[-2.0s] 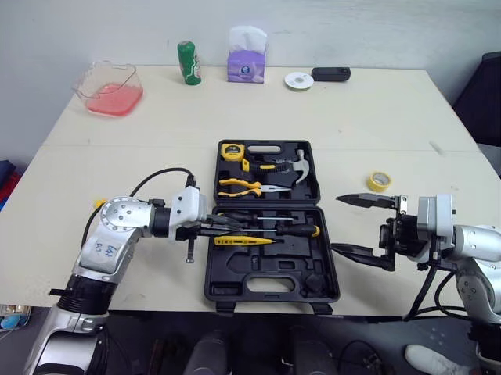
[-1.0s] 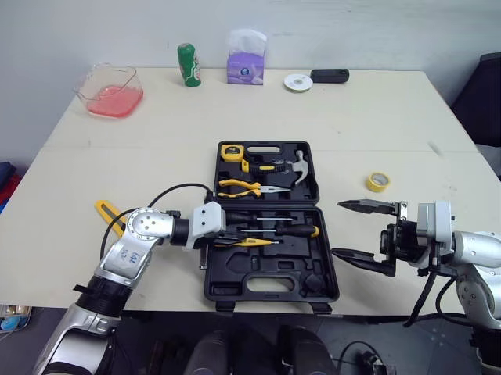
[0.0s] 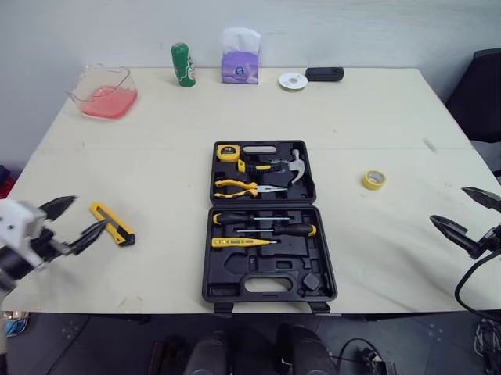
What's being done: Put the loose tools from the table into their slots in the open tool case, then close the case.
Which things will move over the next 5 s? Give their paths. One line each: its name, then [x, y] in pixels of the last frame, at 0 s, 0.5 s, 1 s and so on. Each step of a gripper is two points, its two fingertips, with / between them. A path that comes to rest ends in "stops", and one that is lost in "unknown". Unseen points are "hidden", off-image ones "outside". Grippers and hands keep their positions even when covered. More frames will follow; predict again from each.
yellow utility knife: [113, 224] [109, 227] [105, 230] [111, 225] [113, 223] [115, 221] [114, 220] [137, 183] [198, 202] [267, 238] [266, 255]
left gripper: [77, 197]/[109, 220] outside [0, 209]/[34, 228] [56, 221]/[95, 216] [76, 220]/[111, 220] [95, 220]/[128, 223] [109, 225]/[124, 224] [132, 189]/[147, 194] [190, 203]/[201, 216] [256, 232]/[262, 253] [255, 246]/[261, 267]
right gripper: [461, 188]/[430, 217] [492, 209]/[453, 229] [423, 177]/[396, 205] [359, 166]/[345, 204] [342, 169]/[332, 212] [324, 172]/[320, 221] [321, 176]/[318, 225] [337, 189]/[332, 236] [359, 201]/[351, 247] [382, 211]/[371, 257] [373, 211]/[362, 258]

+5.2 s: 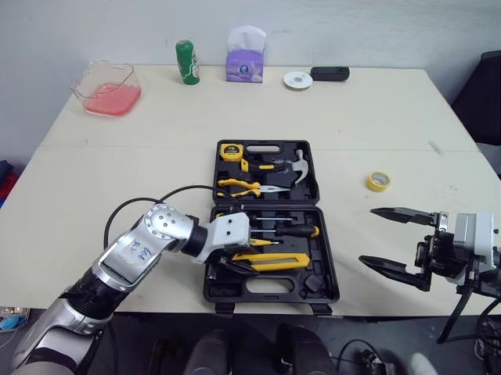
left gripper: [254, 252]/[260, 273] [255, 250]/[261, 272] [263, 237]/[263, 268] [271, 224]/[266, 264] [265, 240]/[257, 282] [263, 239]/[256, 279] [264, 228]/[259, 268] [265, 216]/[263, 257] [265, 204]/[267, 245] [273, 247]/[271, 251] [275, 250]/[272, 254]
right gripper: [369, 211]/[359, 258] [366, 209]/[356, 256] [368, 209]/[357, 256] [369, 209]/[358, 255] [367, 208]/[355, 254] [361, 207]/[349, 252] [360, 207]/[348, 252] [360, 208]/[348, 253] [360, 209]/[348, 254] [361, 210]/[349, 256] [359, 209]/[345, 254]

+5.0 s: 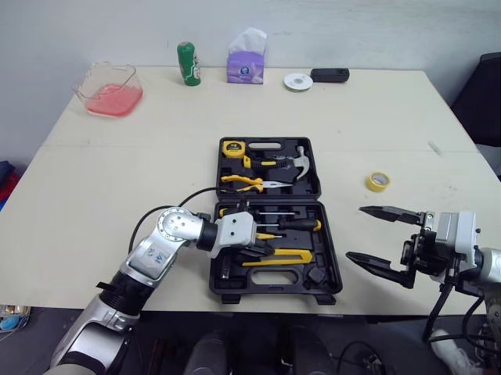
yellow utility knife: [272, 257] [269, 257] [269, 257] [268, 257] [268, 257] [267, 257] stops
yellow tape roll: [378, 181] [375, 182] [375, 182] [374, 181] [373, 180] [372, 179] [372, 177] [370, 176] [366, 176] [358, 179] [353, 170]
left gripper: [275, 250]/[272, 254] [271, 251]/[268, 255] [243, 195]/[246, 230] [149, 197]/[169, 222] [84, 197]/[117, 215] [138, 187]/[163, 213] [192, 178]/[209, 211] [225, 174]/[238, 212] [227, 180]/[240, 217] [228, 181]/[242, 220] [238, 205]/[240, 254]
right gripper: [359, 209]/[345, 254] [359, 204]/[344, 248] [391, 191]/[368, 230] [452, 189]/[427, 217] [492, 186]/[467, 206] [447, 178]/[428, 201] [402, 170]/[389, 195] [372, 167]/[364, 194] [365, 172]/[360, 196] [359, 177]/[357, 185] [356, 171]/[355, 179]

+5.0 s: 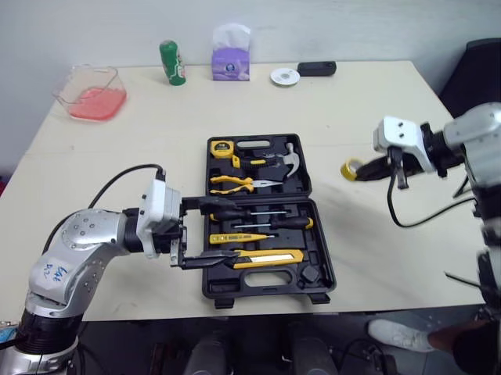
yellow utility knife: [263, 257] [265, 257] [265, 257] [265, 257] [265, 257] [265, 257] [265, 257] [264, 257] [263, 259] [265, 268] [264, 288]
yellow tape roll: [353, 170] [318, 269] [316, 269] [315, 273] [315, 273] [315, 273] [314, 272] [312, 272] [311, 274] [314, 286] [315, 310]
black plastic tool case: [265, 218] [268, 218] [268, 218] [268, 218] [268, 218] [268, 218] [267, 219] [266, 219] [266, 221] [268, 229] [268, 246]
yellow voltage tester pen: [241, 237] [244, 237] [244, 237] [244, 237] [244, 237] [244, 237] [243, 237] [243, 237] [242, 239] [244, 247] [243, 263]
left gripper: [238, 205]/[240, 254] [240, 222]/[243, 272] [239, 224]/[242, 274] [238, 225]/[241, 274] [232, 223]/[236, 272] [231, 223]/[236, 269] [219, 217]/[223, 247] [208, 210]/[210, 226] [201, 206]/[202, 210] [211, 210]/[211, 214] [212, 223]/[212, 227]
right gripper: [356, 171]/[355, 179] [325, 271]/[326, 283] [321, 272]/[323, 283] [318, 270]/[325, 291] [310, 259]/[323, 298] [297, 272]/[298, 277] [307, 248]/[307, 252] [316, 223]/[316, 227] [322, 205]/[321, 208] [316, 209]/[316, 213] [318, 225]/[318, 229]

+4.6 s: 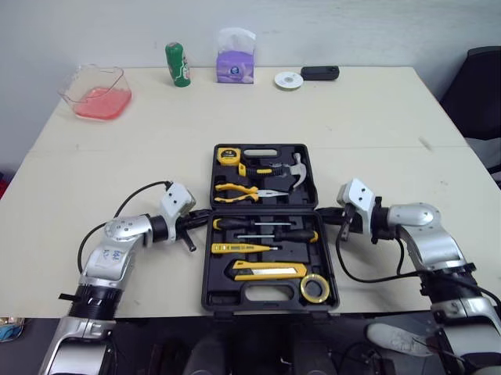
yellow utility knife: [265, 270] [264, 293] [263, 293] [263, 292] [262, 292] [262, 292] [261, 285] [259, 254] [253, 237] hidden hidden
yellow tape roll: [315, 288] [315, 316] [314, 316] [314, 316] [313, 316] [313, 316] [312, 307] [305, 273] [296, 255] hidden hidden
black plastic tool case: [268, 230] [268, 250] [267, 250] [267, 249] [266, 249] [266, 249] [265, 242] [263, 203] [259, 201] [248, 228] [244, 236]
yellow voltage tester pen: [244, 248] [243, 267] [242, 267] [242, 267] [241, 266] [241, 266] [240, 260] [239, 233] [234, 217] hidden hidden
left gripper: [213, 211]/[213, 215] [211, 226]/[211, 230] [214, 216]/[214, 220] [217, 206]/[216, 211] [220, 199]/[219, 204] [223, 201]/[221, 207] [224, 197]/[222, 203] [219, 170]/[218, 176] [207, 167]/[209, 172] [173, 193]/[182, 203] [166, 200]/[172, 207]
right gripper: [315, 210]/[315, 214] [319, 229]/[319, 233] [317, 219]/[317, 224] [316, 209]/[316, 215] [314, 202]/[315, 208] [310, 202]/[311, 208] [307, 197]/[308, 203] [308, 172]/[308, 178] [312, 174]/[310, 179] [337, 195]/[329, 215] [339, 220]/[332, 236]

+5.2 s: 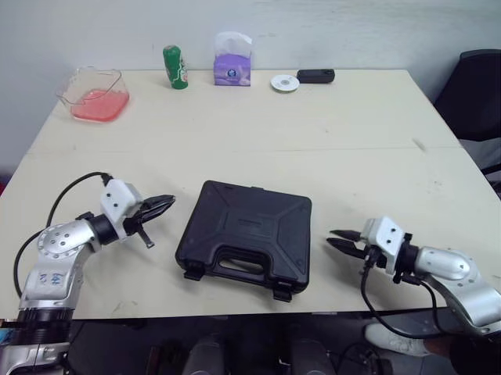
black plastic tool case: [246, 237] [247, 235] [255, 229] [258, 227] [260, 228] [261, 228] [263, 229] [264, 230] [263, 231] [259, 232] [256, 232]
left gripper: [174, 196]/[175, 199] [191, 223]/[192, 226] [194, 242]/[196, 245] [181, 198]/[183, 201] [205, 191]/[206, 194] [240, 197]/[240, 200] [274, 203]/[274, 207] [309, 210]/[307, 213] [314, 214]/[313, 217] [311, 215]/[310, 218] [308, 214]/[307, 217]
right gripper: [330, 231]/[326, 239] [309, 227]/[309, 231] [309, 197]/[309, 201] [333, 246]/[332, 249] [336, 255]/[336, 258] [333, 250]/[332, 253] [330, 245]/[329, 248] [326, 240]/[326, 243] [324, 232]/[323, 235] [317, 229]/[317, 232] [312, 230]/[312, 233]

